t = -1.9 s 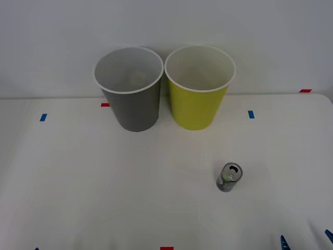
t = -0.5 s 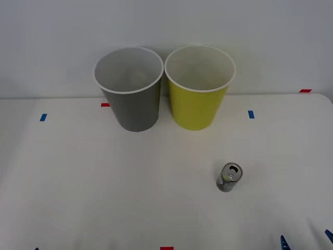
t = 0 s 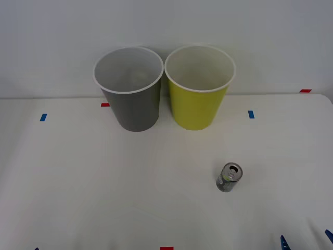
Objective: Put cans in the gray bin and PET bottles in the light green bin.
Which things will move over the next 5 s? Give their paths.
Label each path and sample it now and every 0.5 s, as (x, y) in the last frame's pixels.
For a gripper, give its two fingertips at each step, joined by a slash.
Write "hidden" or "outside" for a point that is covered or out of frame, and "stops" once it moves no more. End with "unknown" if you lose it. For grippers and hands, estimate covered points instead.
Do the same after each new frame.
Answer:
robot's right gripper: (284, 237)/(325, 231) (284, 237)/(325, 231) (284, 237)/(325, 231) (284, 237)/(325, 231) (284, 237)/(325, 231) (284, 237)/(325, 231) (284, 237)/(325, 231) (279, 238)/(320, 231) (251, 236)/(288, 223) (227, 213)/(260, 197) (221, 199)/(253, 184)

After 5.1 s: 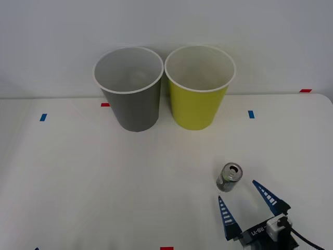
silver and green drink can: (229, 177) (229, 177) (229, 177) (230, 177) (231, 173) (226, 157) (222, 140) (208, 118) (178, 85) (152, 53) (138, 34)
robot's right gripper: (221, 197)/(252, 182) (222, 183)/(254, 170) (211, 173)/(242, 161) (218, 169)/(237, 162) (224, 166)/(229, 164) (217, 157)/(222, 155) (217, 144)/(222, 141) (203, 110)/(207, 108) (169, 75)/(172, 73) (135, 40)/(138, 39) (121, 13)/(125, 12)

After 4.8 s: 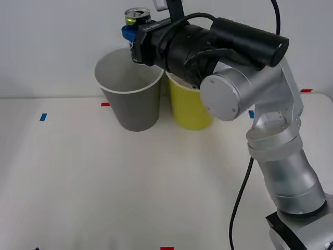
silver and green drink can: (140, 35) (135, 32) (132, 36) (126, 39) (124, 38) (124, 37) (123, 37) hidden hidden hidden hidden
robot's right gripper: (127, 23)/(130, 22) (121, 20)/(124, 19) (120, 24)/(123, 22) (112, 26)/(115, 25) (110, 26)/(113, 25) (112, 26)/(116, 25) (97, 30)/(125, 20) (83, 16)/(122, 1) outside (200, 19)/(240, 1) (256, 60)/(299, 47)

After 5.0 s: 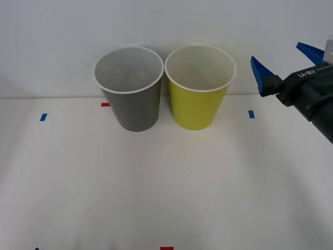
robot's right gripper: (256, 60)/(299, 47) (274, 97)/(315, 94) (283, 117)/(321, 124) (282, 124)/(319, 133) (271, 155)/(308, 160) (265, 185)/(304, 187) (256, 208)/(296, 206) (257, 231)/(298, 227) stops

